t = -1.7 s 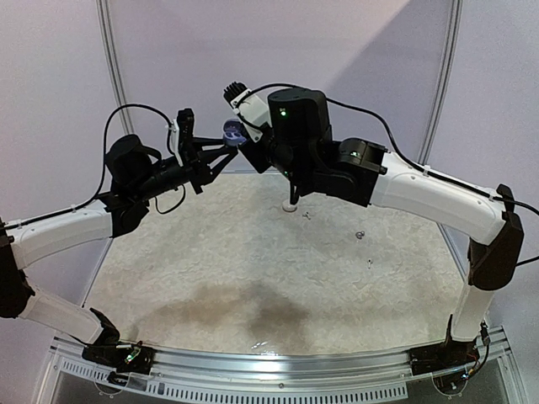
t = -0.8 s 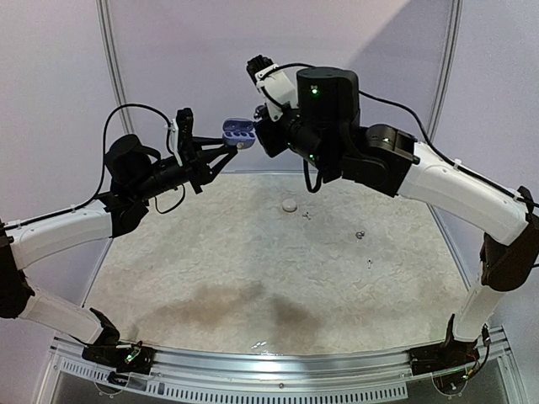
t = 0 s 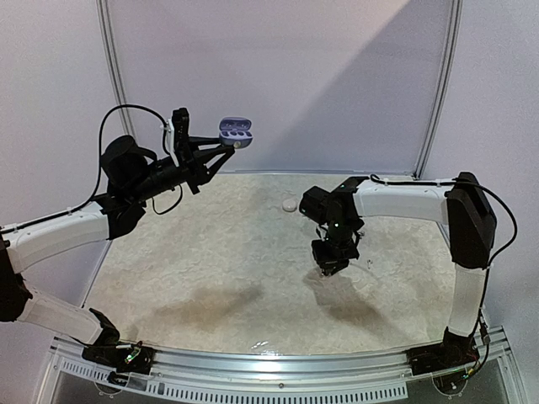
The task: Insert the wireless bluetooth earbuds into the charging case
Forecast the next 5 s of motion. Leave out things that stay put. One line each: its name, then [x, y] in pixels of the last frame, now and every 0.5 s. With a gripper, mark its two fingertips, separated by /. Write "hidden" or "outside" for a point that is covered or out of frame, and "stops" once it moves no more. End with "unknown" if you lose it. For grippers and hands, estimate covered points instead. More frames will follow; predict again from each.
metallic clip earbud: [323, 274] [323, 281] stops
robot's left gripper: [228, 142]/[232, 148] [227, 140]/[231, 147] [227, 140]/[231, 147] [231, 145]/[232, 152] [234, 147]/[234, 155] [233, 146]/[233, 154] [232, 144]/[232, 152] [233, 147]/[230, 168] [230, 146]/[223, 167] [229, 143]/[223, 161] [229, 145]/[225, 159]
robot's right gripper: [327, 273]/[330, 273] [324, 284]/[333, 283] [322, 271]/[339, 268] [304, 125]/[323, 122] [248, 125]/[260, 114] [245, 131]/[250, 125] [246, 128]/[248, 126] [240, 132]/[242, 129] [244, 126]/[246, 122] [242, 130]/[244, 125] [241, 131]/[243, 126]

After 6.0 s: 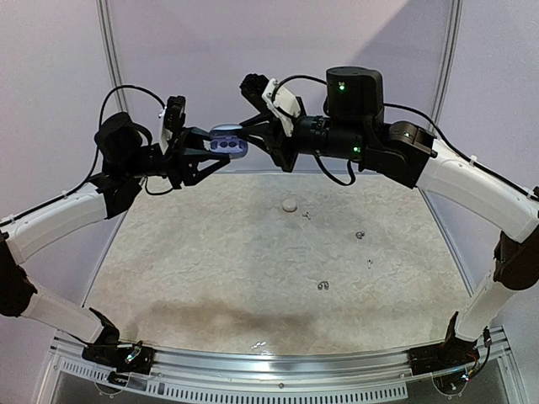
purple charging case: [228, 141] [228, 139] [227, 137] [228, 138] [228, 142] [225, 148] [213, 154] [203, 162] [200, 171] stops
robot's left gripper: [232, 145]/[229, 158] [232, 145]/[229, 157] [232, 144]/[229, 153] [232, 143]/[229, 153] [233, 150]/[232, 160] [227, 155]/[228, 162] [219, 157]/[220, 165] [207, 168]/[208, 177] [204, 176]/[206, 186] stops
robot's right gripper: [237, 133]/[239, 129] [237, 128]/[239, 124] [236, 129]/[239, 124] [234, 131]/[241, 120] [231, 136]/[247, 114] [263, 117]/[287, 109] [304, 216]/[322, 215] [314, 258]/[328, 255] [320, 265]/[329, 263] [325, 277]/[330, 276] [323, 282]/[327, 281]

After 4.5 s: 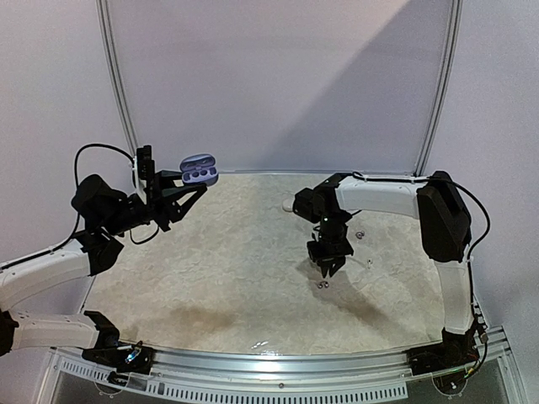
purple charging case: [199, 171] [199, 171] [199, 171] [199, 170] [199, 169] [200, 165] [208, 152] [209, 145] stops
metallic clip earbud: [323, 285] [322, 285] [323, 286] [323, 286] [323, 287] [300, 203] [241, 130] [216, 125] [212, 136] [214, 142] [218, 143]
robot's left gripper: [203, 176]/[205, 186] [203, 176]/[205, 186] [203, 176]/[205, 186] [203, 175]/[205, 185] [202, 175]/[205, 185] [203, 171]/[207, 181] [213, 159]/[217, 166] [214, 150]/[218, 157] stops
robot's right gripper: [324, 276]/[330, 275] [322, 280]/[327, 280] [324, 285]/[329, 284] [324, 285]/[329, 285] [325, 290]/[328, 289] [306, 210]/[309, 210] [246, 106]/[251, 104] [218, 118]/[222, 115] [215, 129]/[219, 125] [218, 136]/[222, 133] [224, 133]/[227, 130]

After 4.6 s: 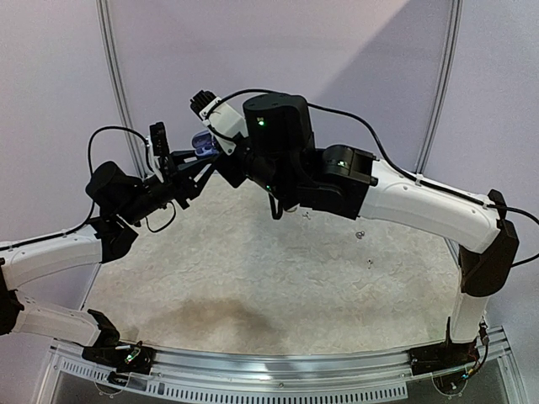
purple charging case: [210, 145] [210, 144] [210, 145] [211, 147] [212, 148] [212, 149] [212, 150] [211, 149] [212, 152] [215, 156] [216, 158]
metallic clip earbud: [216, 142] [219, 143] hidden hidden hidden hidden hidden hidden [220, 149] [223, 154] [223, 156]
robot's left gripper: [214, 151]/[219, 158] [214, 151]/[218, 157] [214, 151]/[219, 158] [215, 153]/[219, 159] [215, 154]/[220, 160] [215, 155]/[220, 160] [216, 158]/[220, 163] [212, 153]/[217, 158] [216, 158]/[220, 166] [219, 163]/[222, 172] [219, 163]/[222, 172]
robot's right gripper: [220, 137]/[224, 134] [226, 133]/[229, 130] [225, 133]/[229, 130] [220, 136]/[223, 133] [222, 139]/[225, 136] [220, 144]/[226, 140] [218, 152]/[226, 144] [220, 157]/[232, 145] [238, 116]/[245, 112] [223, 141]/[230, 137] [223, 155]/[225, 154]

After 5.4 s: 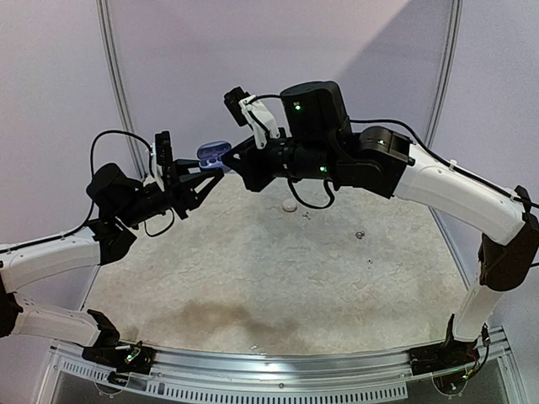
metallic clip earbud: [360, 235] [360, 235] [360, 235] [360, 235] [360, 235] [360, 235] [359, 236] [361, 243] [359, 253] [354, 260] [353, 263]
robot's right gripper: [223, 159]/[226, 157] [318, 121]/[331, 123] [352, 203]/[362, 203] [348, 225]/[357, 223] [354, 224]/[364, 222] [354, 231]/[366, 229] [355, 234]/[362, 233] [359, 242]/[364, 242] [357, 251]/[362, 250] [344, 257]/[350, 257] [354, 250]/[359, 250]

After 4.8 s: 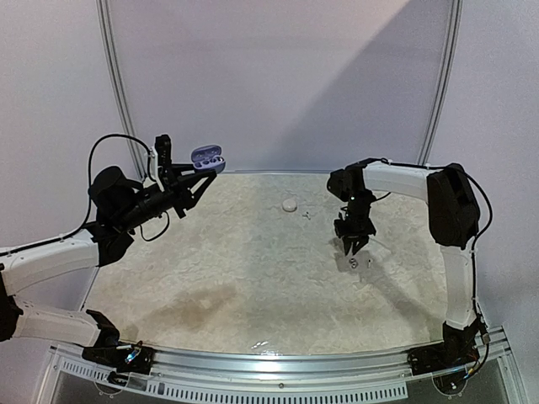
robot's right gripper: [347, 253]/[353, 253] [356, 257]/[361, 257] [354, 260]/[359, 260] [354, 260]/[358, 260] [355, 258]/[359, 258] [354, 259]/[359, 260] [353, 265]/[358, 265] [350, 264]/[356, 264] [350, 264]/[356, 264] [349, 257]/[355, 256] [351, 255]/[356, 255]

